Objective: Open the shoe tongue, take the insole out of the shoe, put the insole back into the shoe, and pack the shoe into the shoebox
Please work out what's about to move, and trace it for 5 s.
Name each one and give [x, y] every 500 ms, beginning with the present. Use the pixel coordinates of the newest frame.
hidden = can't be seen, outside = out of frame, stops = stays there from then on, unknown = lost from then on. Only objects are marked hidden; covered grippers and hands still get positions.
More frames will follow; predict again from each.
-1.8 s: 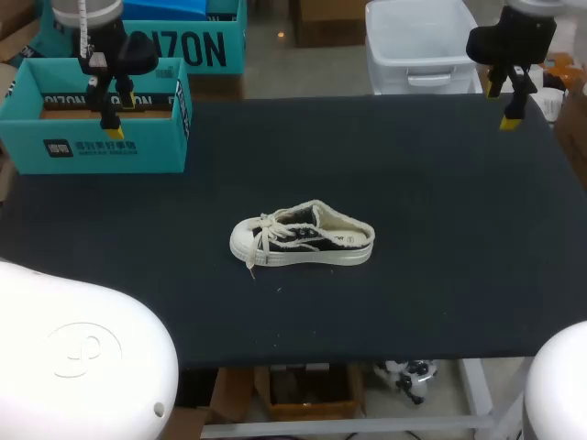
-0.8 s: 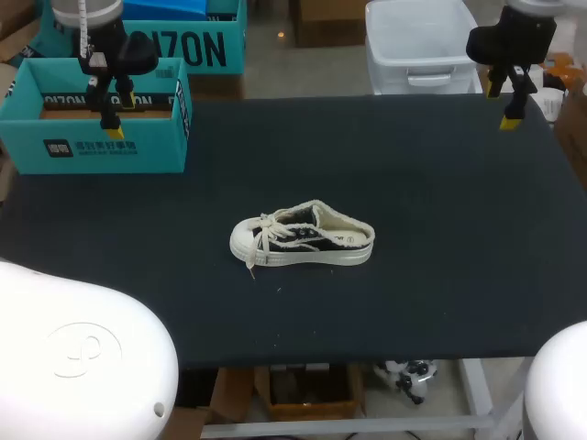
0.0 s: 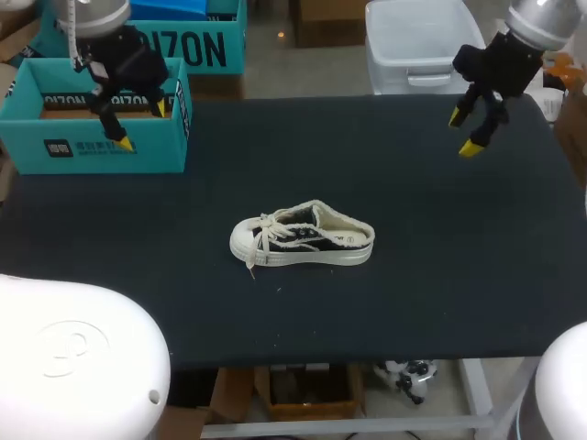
robot's left gripper: [145, 127] [164, 142] [169, 149] [187, 149] [223, 160] [238, 158] [259, 175] [270, 180] [272, 186] [273, 193] [272, 197]
robot's right gripper: [460, 137] [440, 177] [432, 193] [420, 199] [398, 232] [386, 240] [377, 242] [375, 239] [370, 238] [368, 240] [359, 241]

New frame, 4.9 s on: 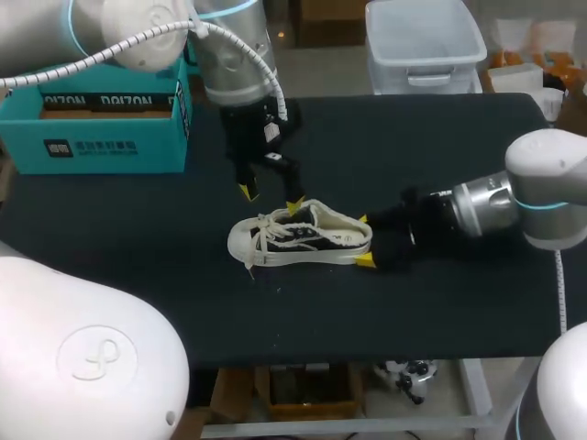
robot's left gripper: [272, 197] [273, 198] [275, 199] [287, 198] [303, 198] [310, 210] [306, 209] [312, 206] [307, 211] [303, 211] [271, 207]
robot's right gripper: [360, 242] [355, 240] [350, 241] stops

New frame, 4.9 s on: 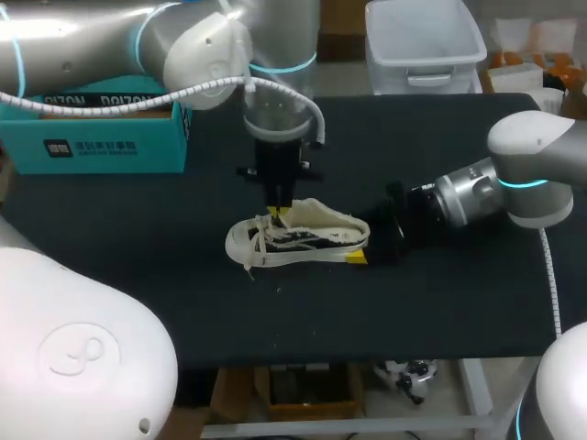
robot's left gripper: [278, 208] [254, 210] [263, 206] [284, 191] [290, 196] [287, 196] [259, 204] [244, 211] [268, 192] [304, 174] [308, 190]

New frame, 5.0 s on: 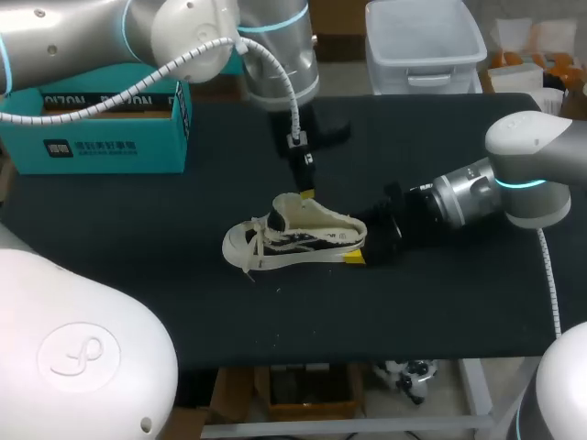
robot's left gripper: [308, 190] [308, 209] [309, 226] [305, 239] [300, 241] [301, 248] [305, 250] [306, 252] [306, 254] [306, 251] [304, 245]

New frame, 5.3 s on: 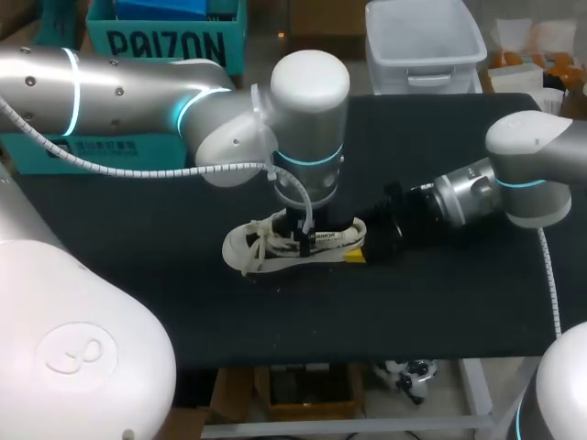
blue and white insole: [296, 241] [297, 239] [298, 237] [299, 235] [301, 232] [306, 226] [315, 217] [323, 209] [328, 197] [318, 185] [287, 182]
robot's left gripper: [305, 244] [307, 238] [309, 233] [310, 231] [314, 225] [321, 205] [326, 200] [340, 189] [338, 179] [321, 165] [279, 168]
robot's right gripper: [347, 241] [348, 239] [348, 239] [349, 238] [350, 237] [349, 239] [348, 240] [348, 240] [356, 239] [380, 201] [356, 181]

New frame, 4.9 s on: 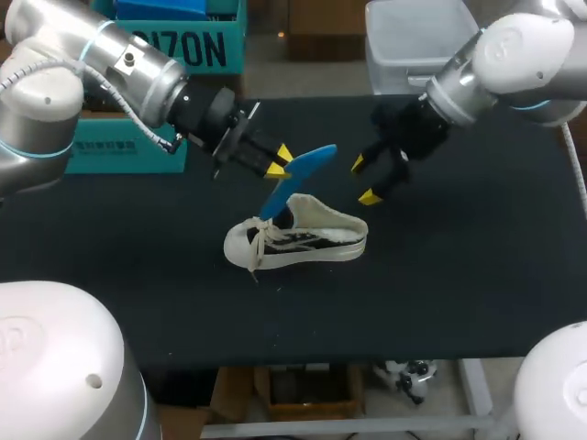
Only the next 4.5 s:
black and white canvas shoe: [295, 236] [295, 236] [295, 236] [295, 236] [295, 236] [297, 230] [306, 227] [308, 232] [308, 239] [307, 246]
blue and white insole: [294, 180] [258, 192] [229, 203] [221, 207] [223, 206] [234, 194] [256, 172] [263, 165] [266, 162] [270, 159]
robot's left gripper: [287, 165] [250, 178] [218, 190] [211, 195] [209, 195] [224, 181] [246, 153] [252, 146] [257, 140] [258, 140]
robot's right gripper: [363, 182] [337, 183] [319, 198] [311, 204] [308, 206] [309, 202] [320, 198] [323, 216] [324, 223] [344, 225]

